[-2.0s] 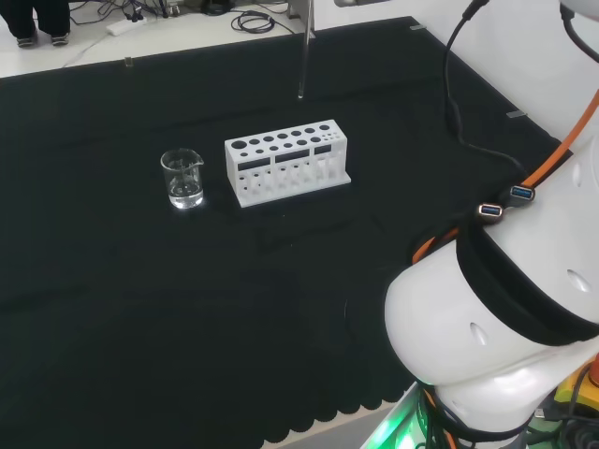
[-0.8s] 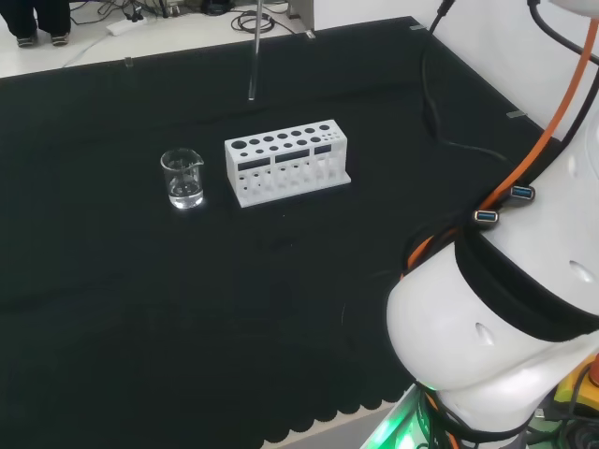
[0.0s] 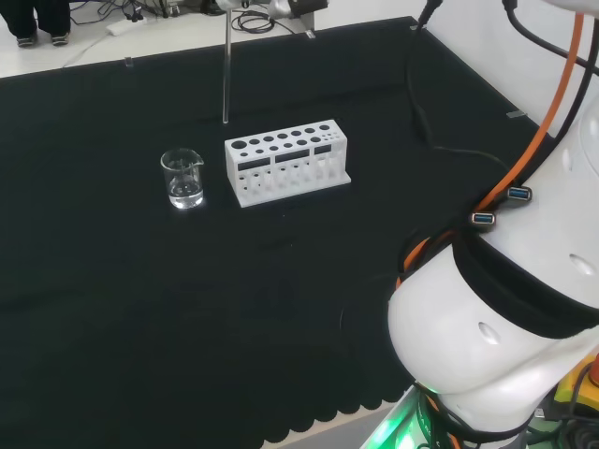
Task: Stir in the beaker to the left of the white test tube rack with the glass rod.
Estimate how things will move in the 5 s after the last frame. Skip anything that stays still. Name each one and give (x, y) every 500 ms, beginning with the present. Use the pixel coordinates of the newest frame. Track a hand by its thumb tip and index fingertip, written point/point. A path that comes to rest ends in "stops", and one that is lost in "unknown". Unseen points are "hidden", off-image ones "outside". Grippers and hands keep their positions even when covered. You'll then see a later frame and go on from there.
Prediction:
glass rod: (227, 58) (212, 62) (195, 68) (194, 69) (197, 68) (188, 78) (180, 89) (179, 93) (180, 104) (180, 117) (185, 127)
five-fingered robot hand: (231, 3)/(226, 6) (214, 8)/(208, 11) (195, 15)/(190, 18) (192, 16)/(187, 19) (194, 16)/(188, 19) (186, 25)/(180, 28) (178, 34)/(172, 38) (177, 37)/(171, 42) (179, 48)/(172, 55) (180, 61)/(174, 70) (185, 71)/(178, 81)

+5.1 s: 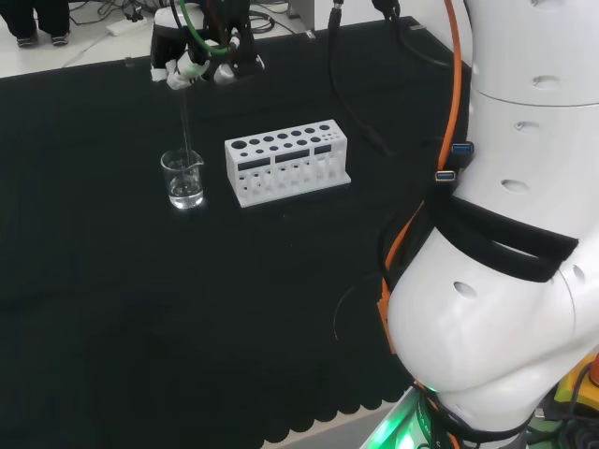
glass rod: (186, 129) (172, 130) (173, 124) (188, 123) (182, 129) (166, 133) (165, 127) (179, 120) (187, 137) (176, 140) (168, 131)
five-fingered robot hand: (186, 73)/(179, 83) (172, 73)/(165, 84) (173, 67)/(167, 77) (190, 66)/(183, 76) (184, 73)/(177, 84) (166, 77)/(159, 88) (165, 70)/(158, 80) (180, 62)/(173, 72) (192, 80)/(185, 92) (180, 84)/(173, 96) (170, 74)/(163, 85)

